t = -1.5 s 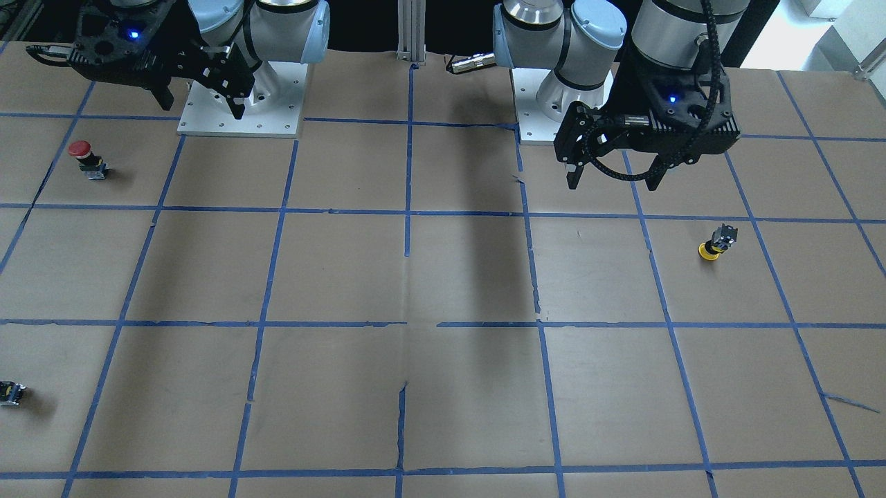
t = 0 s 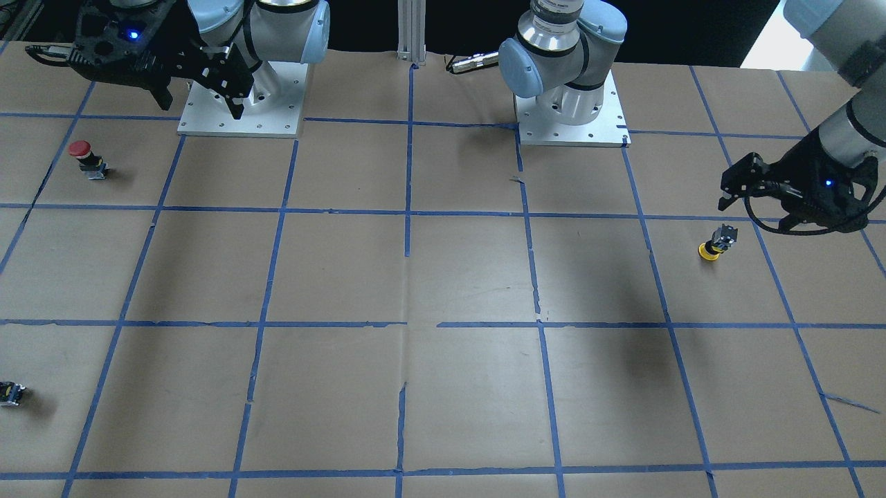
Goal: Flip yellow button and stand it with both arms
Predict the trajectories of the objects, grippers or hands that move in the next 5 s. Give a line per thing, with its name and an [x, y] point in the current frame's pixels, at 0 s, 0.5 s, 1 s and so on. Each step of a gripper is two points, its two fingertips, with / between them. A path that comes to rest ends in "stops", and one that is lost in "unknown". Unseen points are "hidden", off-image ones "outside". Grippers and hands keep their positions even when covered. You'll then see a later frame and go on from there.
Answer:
yellow push button: [717, 243] [717, 243] [717, 243] [717, 243] [717, 243] [717, 243] [716, 246] [715, 251] [688, 246] [604, 207] [446, 121]
robot's left gripper: [779, 235]/[726, 216] [764, 247]/[716, 223] [747, 245]/[703, 224] [748, 235]/[704, 221] [753, 244]/[710, 229] [742, 242]/[702, 227] [735, 241]/[706, 230] [728, 247]/[712, 240] [689, 238]/[674, 229] [582, 195]/[568, 183] [456, 119]/[447, 102]
robot's right gripper: [234, 114]/[169, 106] [234, 114]/[170, 106] [234, 114]/[170, 106] [234, 114]/[170, 106] [234, 114]/[170, 106] [234, 114]/[170, 106] [234, 114]/[170, 106] [234, 112]/[170, 104] [236, 112]/[174, 103] [228, 108]/[185, 96] [252, 114]/[239, 90]

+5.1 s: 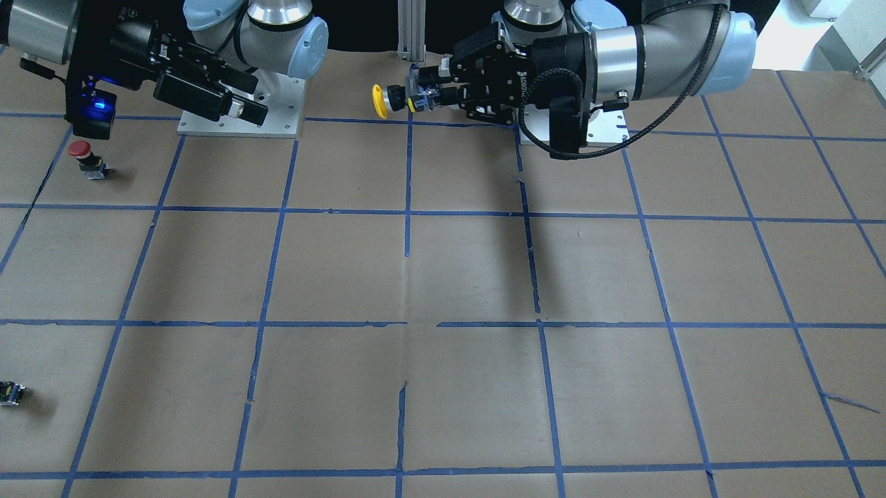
yellow push button: [404, 98] [380, 73] [355, 47] [336, 27] [335, 25] [334, 23] [334, 20] [333, 19] [330, 18] [323, 19] [295, 42]
robot's left gripper: [429, 102]/[422, 84] [366, 56]/[361, 34] [358, 37]/[353, 12] [355, 33]/[350, 8] [353, 31]/[348, 7] [353, 27]/[348, 2] [352, 24]/outside [352, 23]/outside [354, 24]/outside [370, 40]/outside [393, 73]/[368, 7]
robot's right gripper: [260, 115]/[251, 87] [270, 101]/[272, 61] [266, 92]/[277, 44] [269, 81]/[283, 31] [278, 66]/[292, 16] [291, 58]/[303, 8] [296, 41]/outside [309, 32]/[315, 10] [309, 30]/[314, 8] [304, 35]/[310, 13] [270, 58]/[274, 38]

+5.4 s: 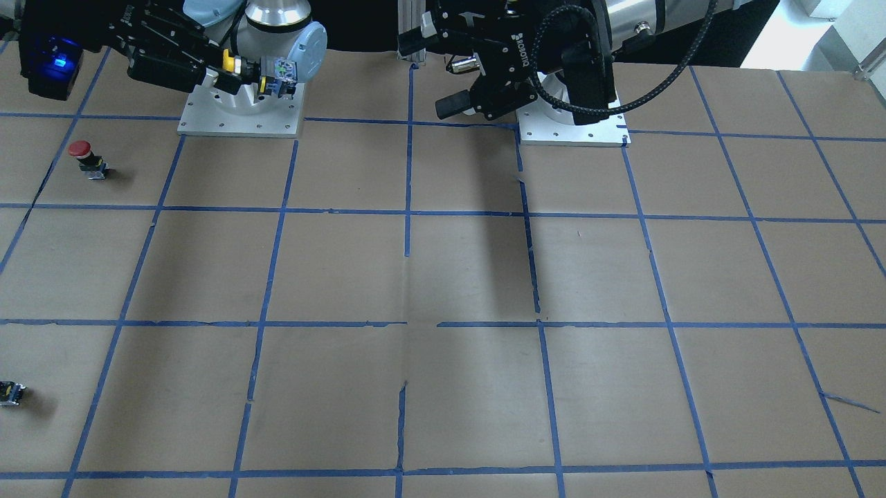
yellow push button: [259, 73] [188, 108] [109, 177] [59, 222] [23, 256] [32, 264] [39, 264] stops
robot's left gripper: [432, 109]/[398, 52] [516, 169]/[458, 144] [612, 166]/[545, 167] [638, 164]/[569, 168] [642, 171]/[573, 175] [648, 176]/[577, 181] [653, 178]/[580, 183] [651, 172]/[578, 177] [644, 166]/[569, 159] [648, 162]/[573, 147] [646, 158]/[574, 144]
robot's right gripper: [239, 85]/[239, 67] [182, 112]/[167, 102] [114, 176]/[90, 173] [54, 227]/[28, 229] [28, 254]/[2, 257] [37, 263]/[12, 265] [49, 262]/[24, 264] [51, 261]/[26, 263] [50, 257]/[25, 259] [52, 256]/[22, 258] [57, 248]/[10, 252]

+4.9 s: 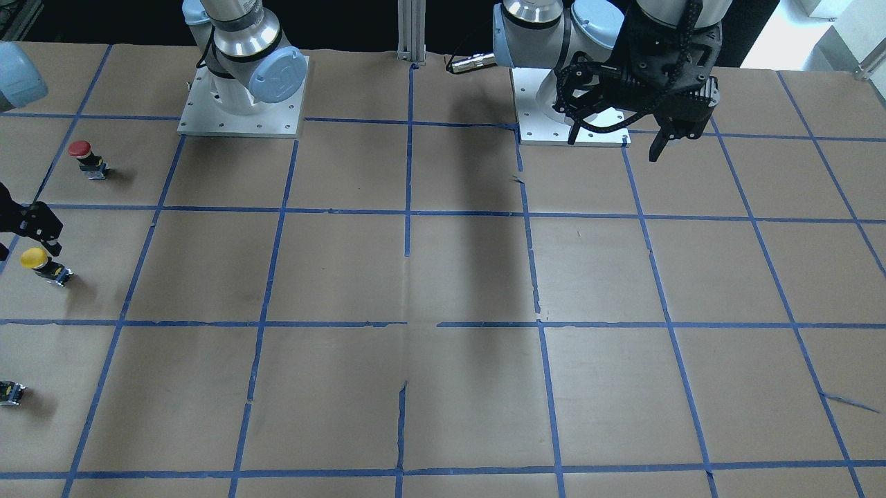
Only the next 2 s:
robot's left gripper: [648, 158]/[575, 143] [641, 165]/[570, 149] [640, 171]/[571, 156] [659, 171]/[589, 162] [655, 168]/[588, 169]
robot's right gripper: [55, 253]/[12, 256] [52, 220]/outside [98, 179]/[37, 177] [220, 129]/[156, 123] [255, 110]/[191, 105]

